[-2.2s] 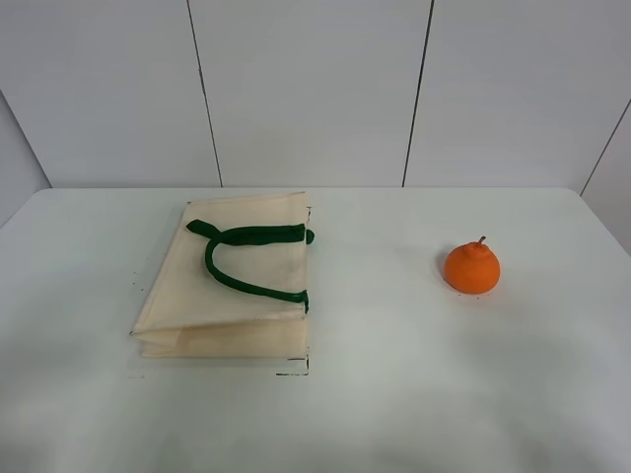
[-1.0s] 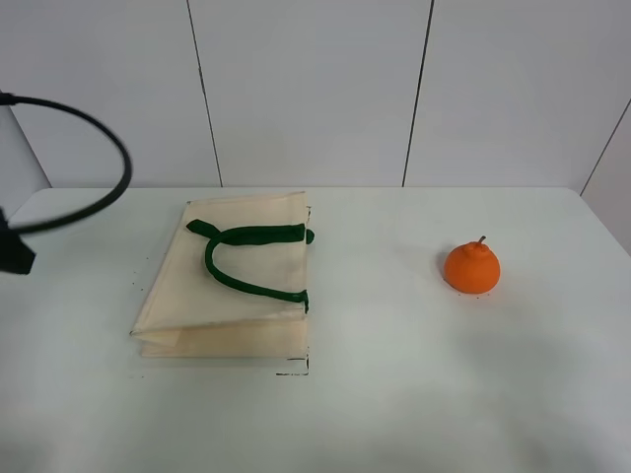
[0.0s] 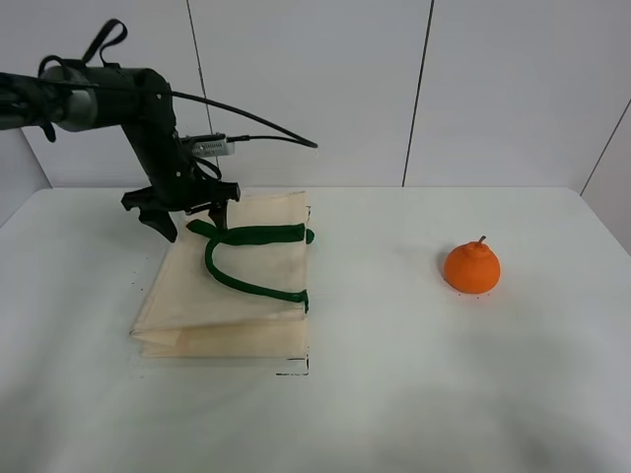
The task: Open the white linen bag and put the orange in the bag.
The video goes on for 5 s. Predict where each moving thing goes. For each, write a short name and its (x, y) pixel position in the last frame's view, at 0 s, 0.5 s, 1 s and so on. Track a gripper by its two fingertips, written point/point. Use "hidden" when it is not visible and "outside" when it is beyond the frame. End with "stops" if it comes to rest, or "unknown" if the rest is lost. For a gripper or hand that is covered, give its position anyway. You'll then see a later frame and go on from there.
white linen bag with green handles: (232, 278) (232, 278) (232, 278) (232, 274) (236, 257) (239, 248) stops
orange: (471, 268) (471, 268) (471, 268) (471, 268) (471, 268) (471, 268) (471, 268) (471, 268) (471, 256) (427, 155) (335, 155)
left gripper: (174, 242)/(223, 233) (187, 269)/(229, 265) (199, 267)/(215, 265) (199, 189)/(209, 188) (181, 97)/(193, 97) (172, 70)/(184, 69) stops
right gripper: outside outside outside outside outside (500, 232)/(572, 233) (481, 244)/(548, 245) (452, 265)/(511, 266) (464, 255)/(490, 247) (422, 153)/(444, 145) (330, 155)/(351, 147)

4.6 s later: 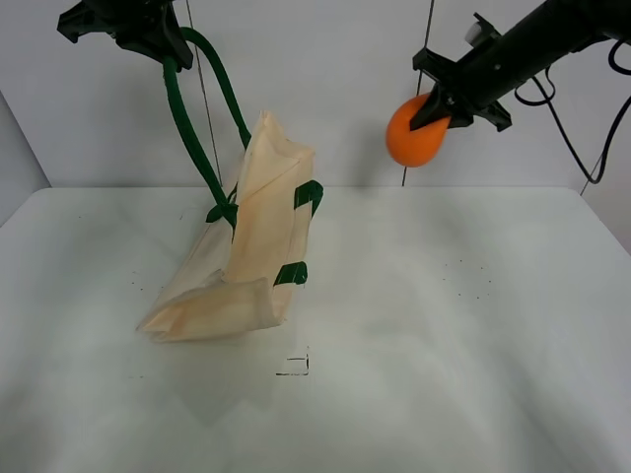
orange: (416, 131) (315, 161) (277, 185) (273, 199) (263, 222) (252, 249) (243, 257) (234, 266) stops
right gripper: (411, 129)/(434, 122) (310, 161)/(331, 153) (271, 186)/(292, 179) (268, 199)/(290, 195) (252, 207)/(289, 212) (252, 213)/(308, 226) (345, 214)/(402, 220) (438, 216)/(497, 214) (468, 219)/(532, 217) (515, 263)/(577, 263) (581, 351)/(629, 353)

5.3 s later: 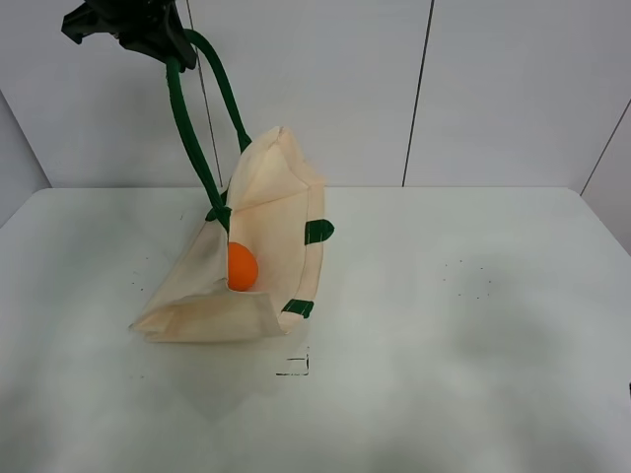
white linen bag with green handles: (246, 252) (247, 252) (248, 257) (250, 274) (250, 279) stops
left gripper: (180, 70)/(193, 68) (181, 71)/(194, 69) (188, 86)/(201, 84) (218, 188)/(229, 187) (186, 197)/(234, 196) (139, 197)/(188, 193) (87, 210)/(142, 203) (34, 268)/(89, 260) (0, 389)/(18, 379) outside outside

